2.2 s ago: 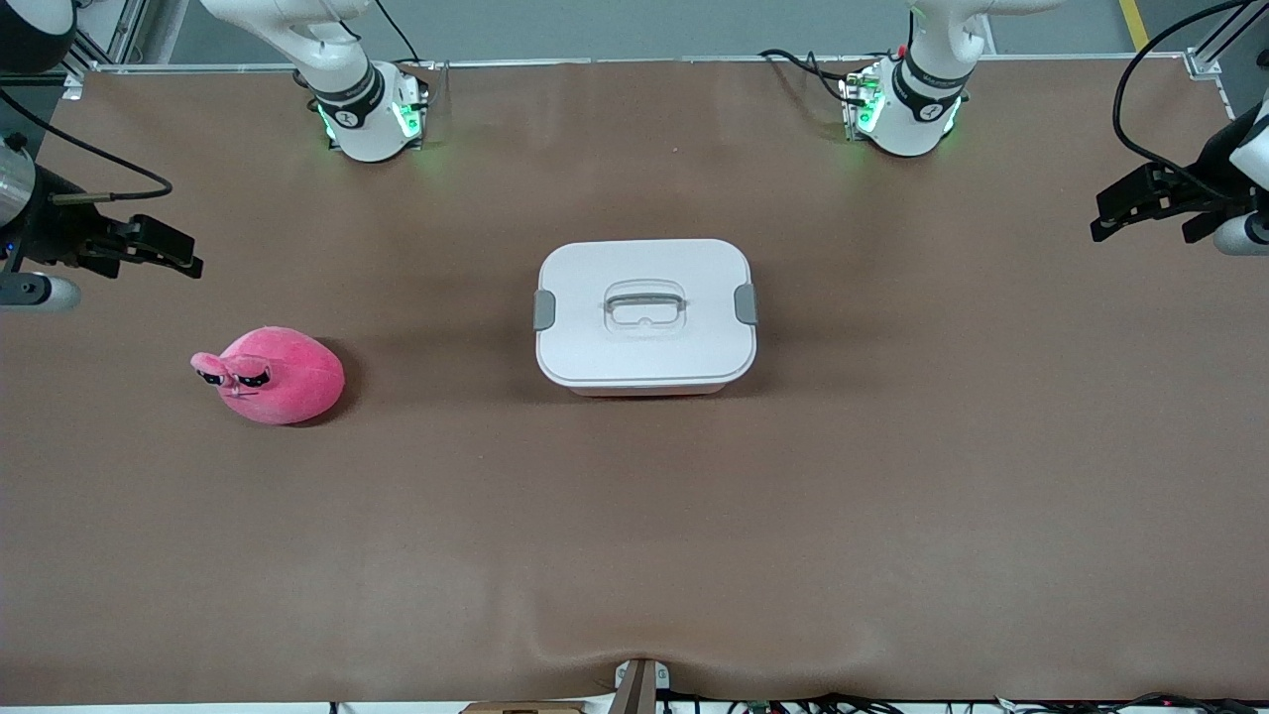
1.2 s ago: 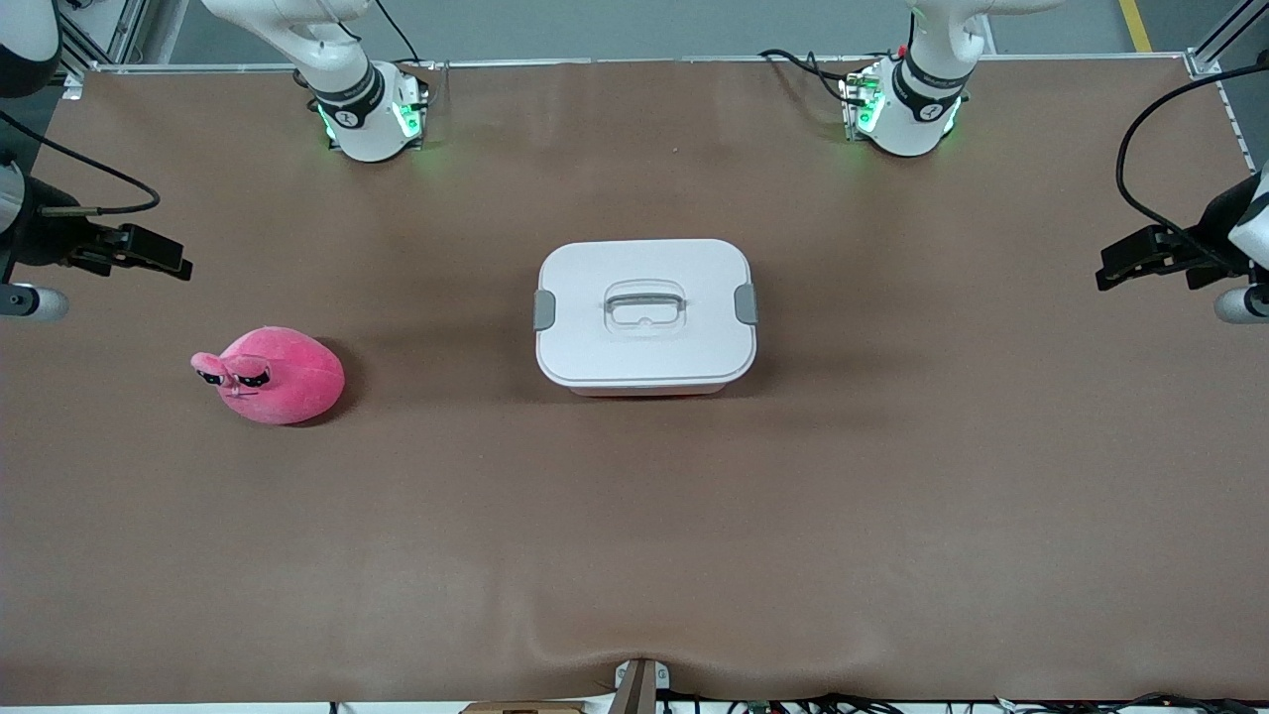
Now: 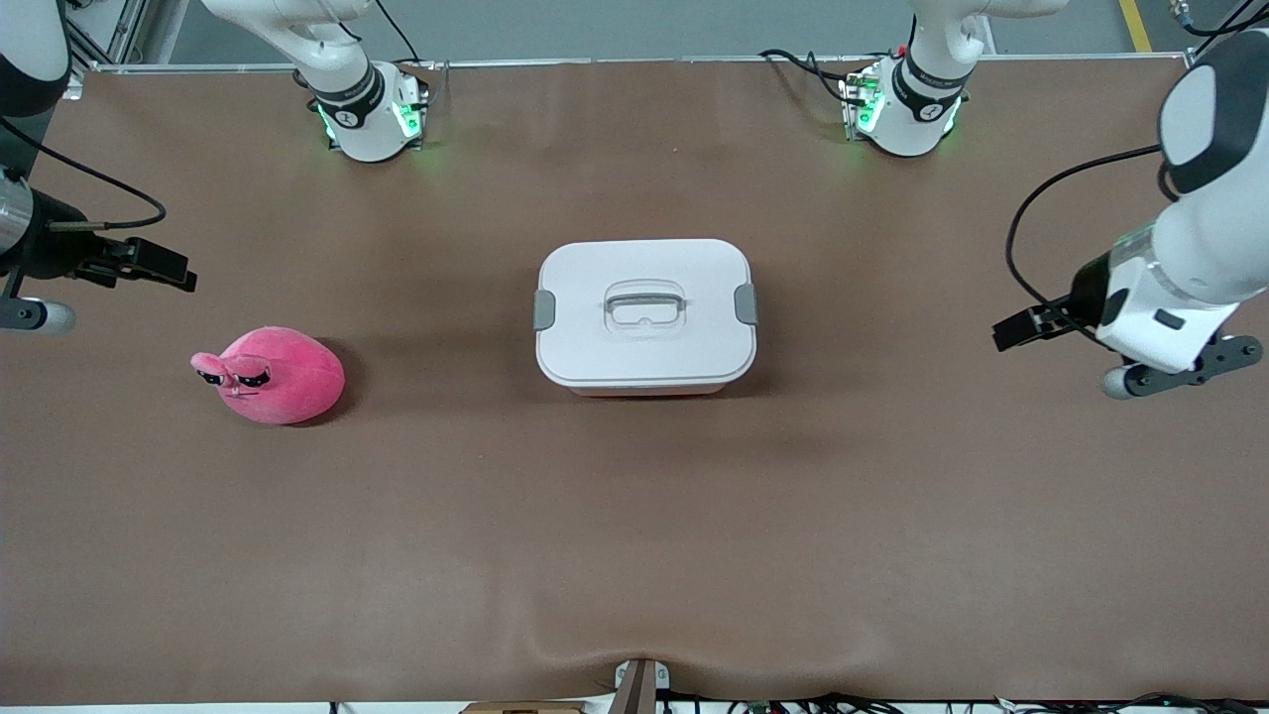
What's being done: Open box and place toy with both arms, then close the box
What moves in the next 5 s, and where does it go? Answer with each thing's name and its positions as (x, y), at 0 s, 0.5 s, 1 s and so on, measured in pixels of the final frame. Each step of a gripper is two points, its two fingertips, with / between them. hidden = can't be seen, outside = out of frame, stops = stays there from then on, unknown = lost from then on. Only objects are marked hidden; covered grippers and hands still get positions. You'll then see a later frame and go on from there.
robot's left gripper: (1001, 344)/(1071, 323) (924, 342)/(987, 310) (858, 339)/(911, 293) (786, 337)/(828, 285) (733, 338)/(760, 280) (697, 341)/(713, 283) (667, 342)/(675, 285) (654, 336)/(653, 281) (649, 333)/(647, 279) (648, 322)/(647, 292) (647, 309)/(646, 305)
robot's right gripper: (119, 280)/(192, 284) (123, 282)/(196, 285) (136, 289)/(210, 290) (144, 303)/(217, 305) (187, 377)/(257, 368) (209, 406)/(271, 376) (219, 410)/(273, 373) (223, 397)/(274, 361) (228, 390)/(276, 353) (233, 382)/(278, 344) (248, 367)/(271, 346)

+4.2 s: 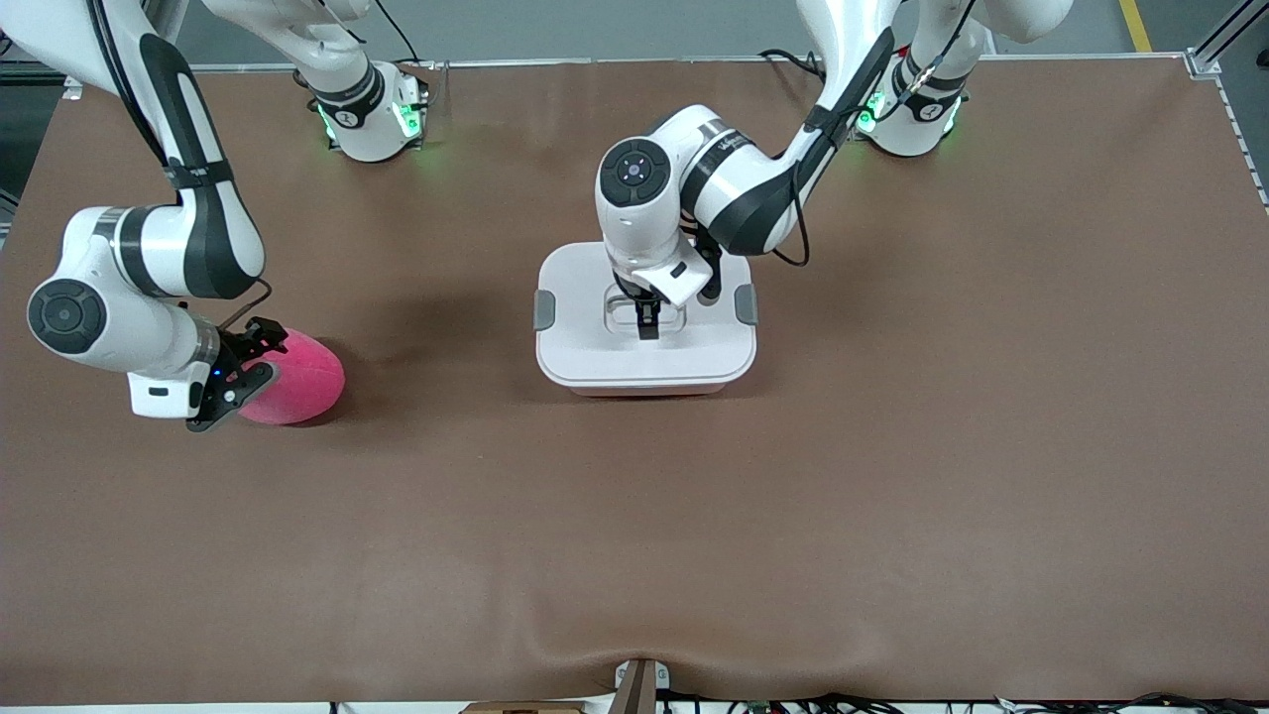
pink plush toy: (274, 375) (277, 372) (284, 377) (294, 382) (335, 377) (403, 365) (462, 351) (490, 340) (501, 331) (511, 310) (531, 292)
white box lid with grey handle: (644, 313) (644, 316) (642, 314) (662, 320) (713, 344) (772, 366) (829, 383) (880, 394) (909, 399) stops
robot's left gripper: (649, 329)/(648, 280) (648, 315)/(648, 302) (645, 305)/(645, 301) (660, 308)/(660, 304) (717, 338)/(717, 334) (784, 365)/(783, 360) (833, 377)/(832, 372) (891, 390)/(891, 386) (929, 399)/(929, 394) stops
robot's right gripper: (231, 386)/(278, 349) (237, 375)/(278, 340) (253, 364)/(263, 354) (247, 372)/(254, 365) (299, 359)/(305, 351) (364, 352)/(368, 343) (448, 320)/(449, 312) (485, 310)/(484, 302) (499, 306)/(495, 298) (509, 264)/(504, 257) (540, 257)/(534, 250)

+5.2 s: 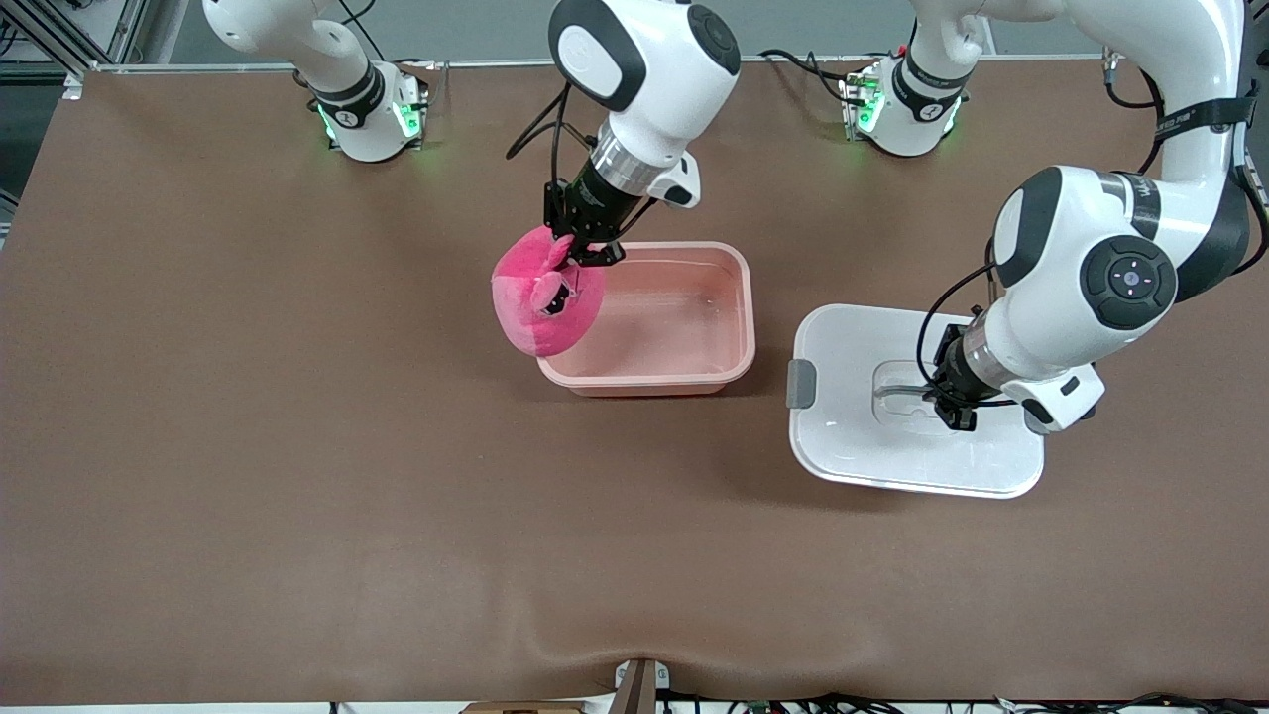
pink plush toy: (547, 292) (562, 292) (662, 325) (654, 327) (658, 325) (658, 325) (658, 325) (658, 325) (658, 325) hidden hidden
white box lid with grey handle: (916, 401) (916, 401) (914, 401) (913, 401) (901, 398) (863, 388) (821, 376) (775, 358) (742, 351) (706, 339) (677, 328)
robot's left gripper: (930, 398)/(930, 393) (930, 398)/(930, 393) (929, 398)/(929, 393) (930, 398)/(930, 393) (921, 397)/(921, 392) (876, 386)/(876, 382) (831, 372)/(831, 367) (783, 353)/(783, 348) (749, 347)/(748, 342) (711, 333)/(710, 329) (678, 319)/(678, 314)
robot's right gripper: (559, 265)/(553, 258) (588, 270)/(572, 247) (601, 260)/(566, 206) (510, 301)/(490, 237) (371, 366)/(377, 294) (303, 381)/(331, 311) (212, 370)/(264, 311) (142, 357)/(204, 317) (158, 304)/(227, 286) (144, 288)/(215, 283) (127, 269)/(200, 267)

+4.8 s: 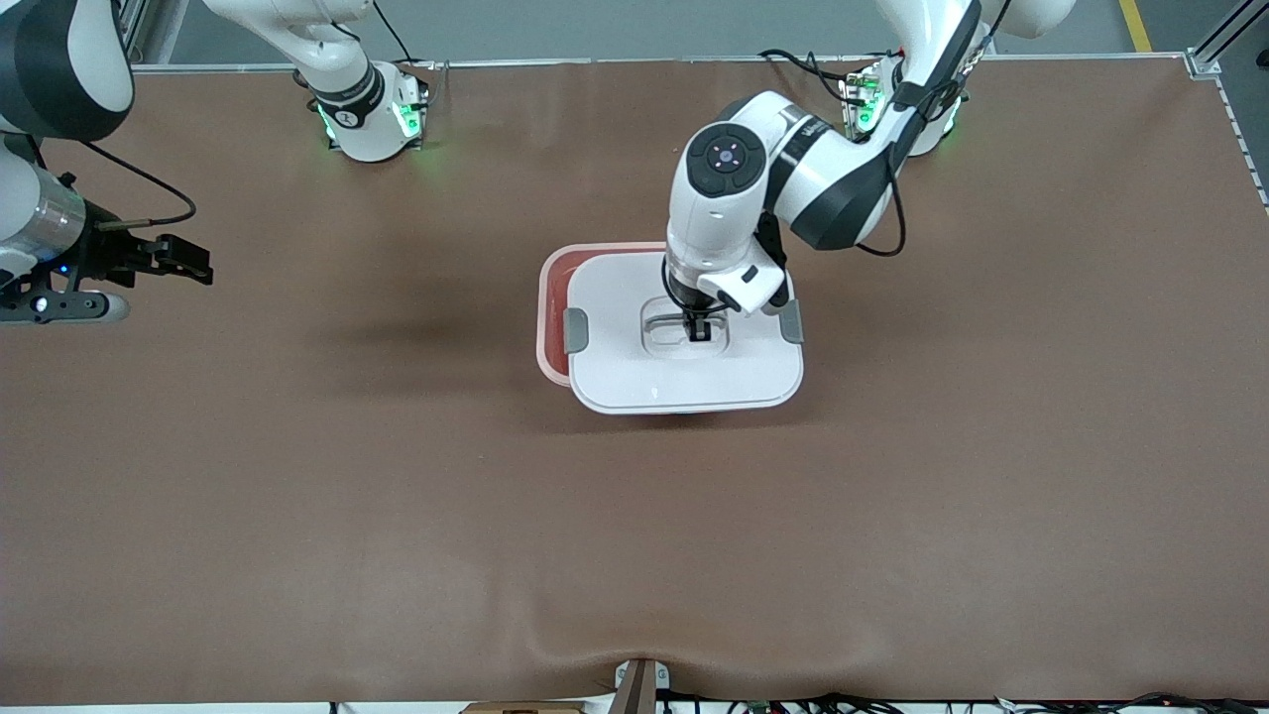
white box lid with grey handle: (684, 331) (667, 324) (650, 317) stops
robot's left gripper: (689, 324)/(689, 320) (663, 312)/(662, 308) (650, 306)/(650, 302) (648, 303)/(647, 300) (646, 301)/(645, 297) (650, 305)/(649, 301) (647, 303)/(646, 299) (646, 304)/(646, 300) (644, 315)/(643, 276) (699, 333)/(704, 276) (781, 361)/(794, 300)
robot's right gripper: (136, 279)/(207, 277) (112, 260)/(187, 258) (85, 249)/(163, 249) (66, 247)/(144, 250) (67, 250)/(146, 253) (72, 254)/(149, 256) (76, 263)/(151, 265) stops

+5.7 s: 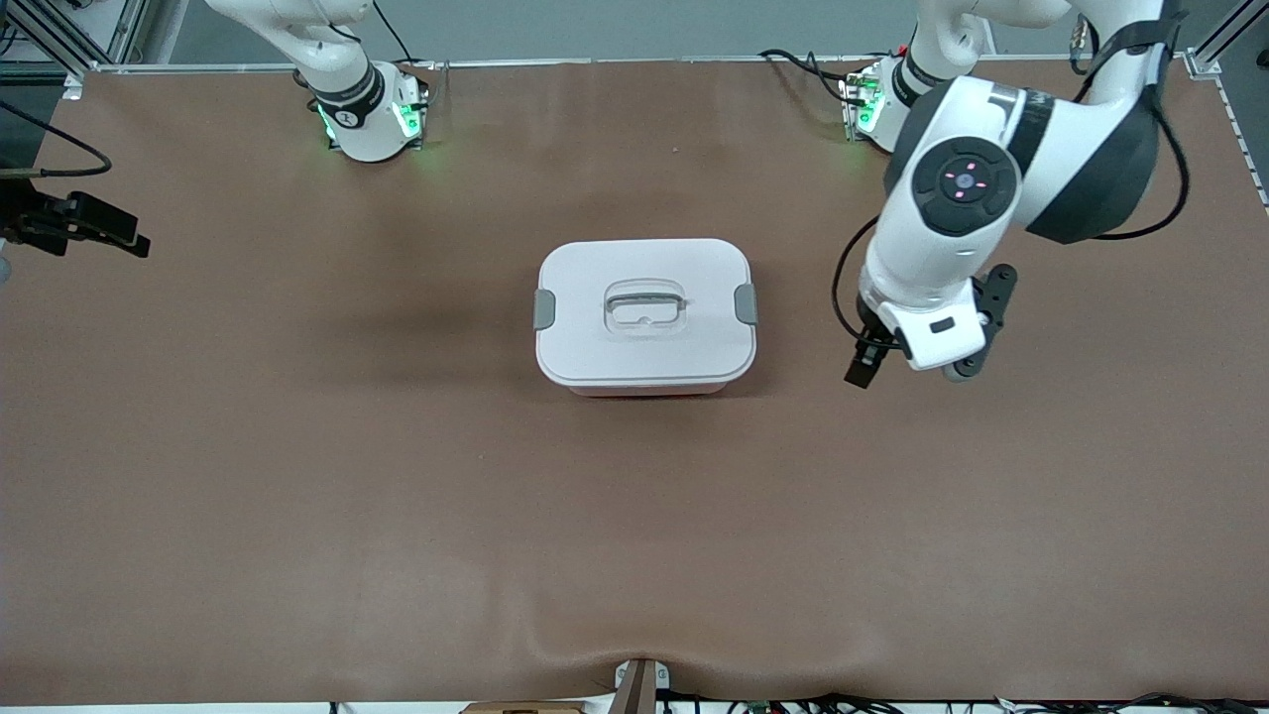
robot's left gripper: (858, 372)/(884, 311) (935, 389)/(969, 330) (999, 398)/(1038, 343) (1053, 361)/(1113, 322) (1110, 284)/(1186, 258) (1131, 210)/(1217, 196) (1135, 213)/(1221, 203) (1125, 220)/(1210, 211) stops
robot's right gripper: (69, 249)/(146, 250) (74, 243)/(150, 244) (76, 245)/(150, 244) (88, 238)/(161, 236) (81, 228)/(159, 228) (76, 241)/(158, 240) (77, 243)/(155, 242) stops

